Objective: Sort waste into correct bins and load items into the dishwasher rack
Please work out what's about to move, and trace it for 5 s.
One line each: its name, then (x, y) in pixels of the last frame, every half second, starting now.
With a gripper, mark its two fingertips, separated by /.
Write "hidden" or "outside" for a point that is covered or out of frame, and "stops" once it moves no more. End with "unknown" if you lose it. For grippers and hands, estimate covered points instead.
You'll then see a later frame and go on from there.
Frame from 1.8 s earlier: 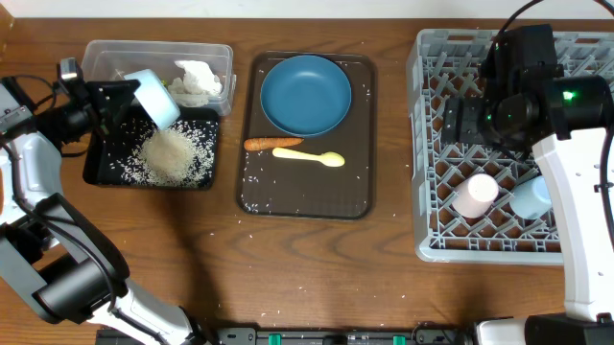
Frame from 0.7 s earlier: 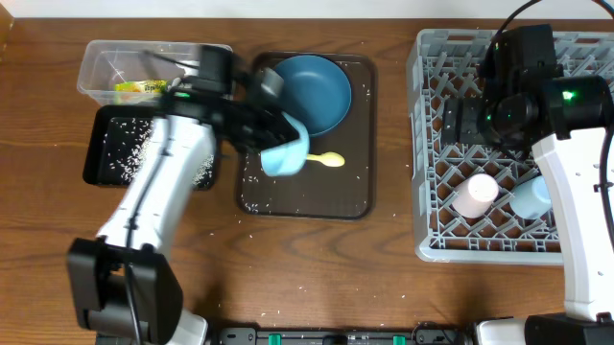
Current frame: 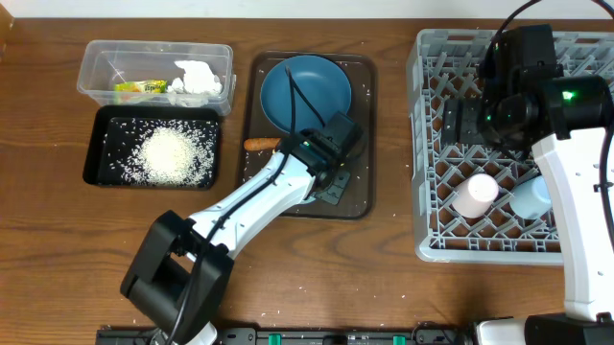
light blue bowl: (303, 178) (303, 179) (303, 179) (303, 179) (297, 179) (353, 135) (463, 72) (551, 66) (529, 79) (519, 80) hidden
robot's left gripper: (322, 184)/(324, 184) (307, 177)/(323, 183) (218, 146)/(244, 139) (209, 148)/(236, 139) stops
robot's right gripper: (444, 128)/(496, 133) (439, 120)/(488, 124) (361, 125)/(402, 122) (308, 182)/(330, 177) (321, 180)/(321, 180) (377, 122)/(377, 122) (531, 46)/(531, 46) (560, 67)/(560, 67) (538, 81)/(538, 81) (517, 98)/(519, 98) (454, 107)/(496, 103)

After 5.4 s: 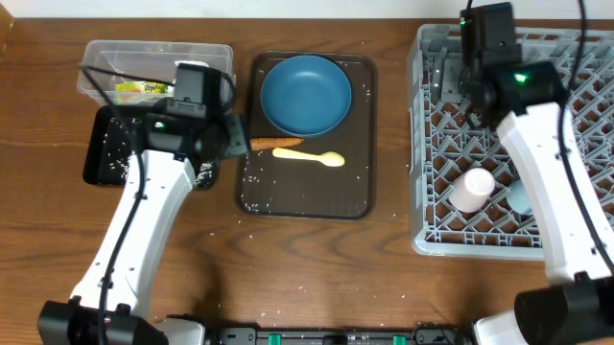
dark blue plate: (306, 95) (306, 95) (306, 95) (303, 107) (362, 50) hidden (595, 56) (609, 57) (605, 77) hidden hidden
yellow spoon: (309, 157) (309, 157) (309, 157) (303, 179) stops
robot's left gripper: (218, 141)/(246, 136) (233, 135)/(261, 133) (222, 139)/(251, 135) (222, 138)/(250, 135) (214, 140)/(257, 134) stops
robot's right gripper: (439, 75)/(487, 75) (354, 79)/(379, 80) (339, 115)/(352, 118) (346, 114)/(346, 114) (427, 50)/(427, 50) outside outside outside outside (612, 61)/outside (528, 83)/(584, 70)

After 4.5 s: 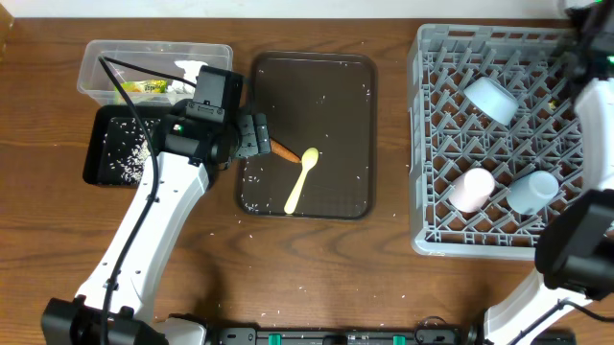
orange carrot: (275, 148) (275, 148) (275, 148) hidden hidden hidden (275, 148) (274, 148) (272, 149) (224, 140) (202, 146)
robot's left gripper: (212, 140)/(259, 134) (212, 140)/(259, 134) (212, 140)/(259, 134) (219, 137)/(263, 131) (268, 149)/(306, 154) (264, 140)/(301, 137) (260, 147)/(284, 138) (260, 147)/(274, 141) (266, 140)/(271, 138) (174, 129)/(180, 125) (158, 152)/(163, 147)
robot's right gripper: (599, 65)/outside (527, 82)/(583, 69) (478, 42)/(530, 30) (415, 73)/(458, 65) (427, 73)/(475, 72) (423, 81)/(469, 82) (422, 85)/(467, 86) (419, 88)/(464, 89) (419, 90)/(464, 90) (399, 82)/(440, 82) (334, 98)/(376, 86)

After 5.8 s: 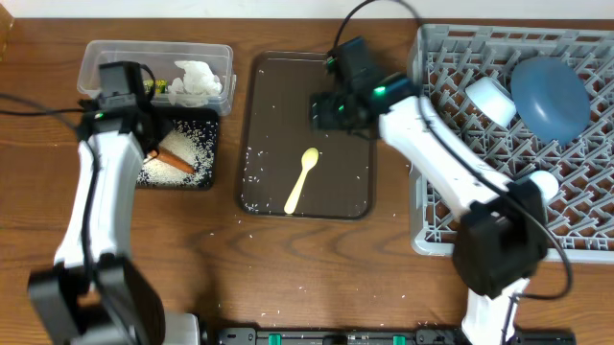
yellow spoon: (302, 179) (302, 179) (304, 179) (312, 178) (327, 174) (375, 153) (422, 133) (433, 125) stops
robot's left gripper: (131, 148)/(154, 125) (119, 147)/(150, 114) stops
robot's right gripper: (309, 118)/(341, 117) (297, 149)/(320, 150) (306, 158)/(320, 160) (310, 154)/(310, 154) (312, 153)/(312, 153) (401, 64)/(401, 64) (436, 79)/(436, 79) (425, 89)/(446, 91) (432, 71)/(488, 75) (503, 121)/(580, 123) (501, 165)/(569, 173)

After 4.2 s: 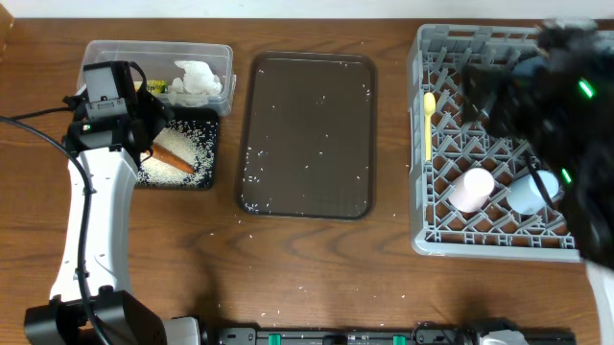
robot's left gripper: (118, 150)/(152, 113) (118, 150)/(152, 113) (118, 150)/(152, 113) (118, 150)/(152, 113) (118, 150)/(152, 113) (118, 150)/(152, 113) (114, 151)/(150, 113) (126, 159)/(177, 139) (144, 196)/(196, 186) (162, 199)/(212, 193) (162, 199)/(212, 194)
robot's right gripper: (466, 72)/(533, 74) (527, 138)/(609, 146) (480, 176)/(541, 179) (456, 189)/(508, 189) (449, 195)/(499, 196) stops

